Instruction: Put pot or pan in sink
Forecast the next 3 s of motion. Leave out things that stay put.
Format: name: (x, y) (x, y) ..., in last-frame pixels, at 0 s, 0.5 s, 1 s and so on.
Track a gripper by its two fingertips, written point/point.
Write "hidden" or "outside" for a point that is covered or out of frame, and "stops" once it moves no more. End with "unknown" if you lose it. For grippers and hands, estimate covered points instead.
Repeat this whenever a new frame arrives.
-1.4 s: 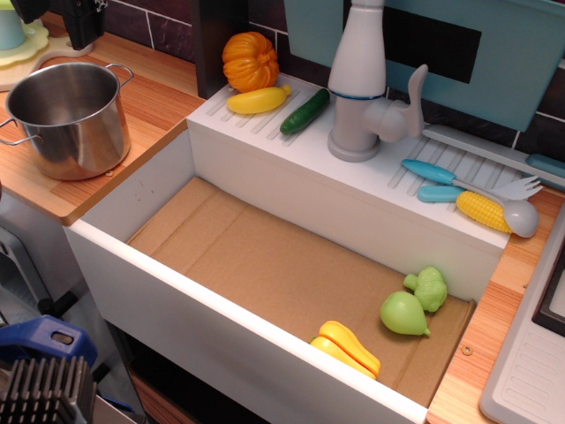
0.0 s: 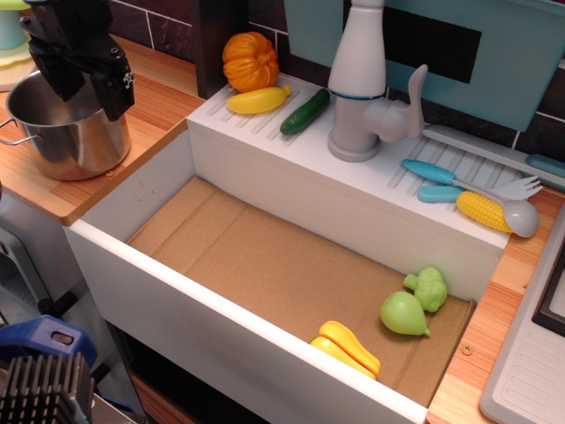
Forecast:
steel pot: (70, 121) (70, 121) (64, 127) (94, 136) (126, 150) (157, 166) (176, 176)
black robot gripper: (113, 120)/(66, 100) (116, 141)/(76, 122) (106, 151)/(96, 142) (142, 156)/(132, 147) (177, 167)/(167, 158) (211, 178)/(200, 170) (231, 185)/(221, 177)

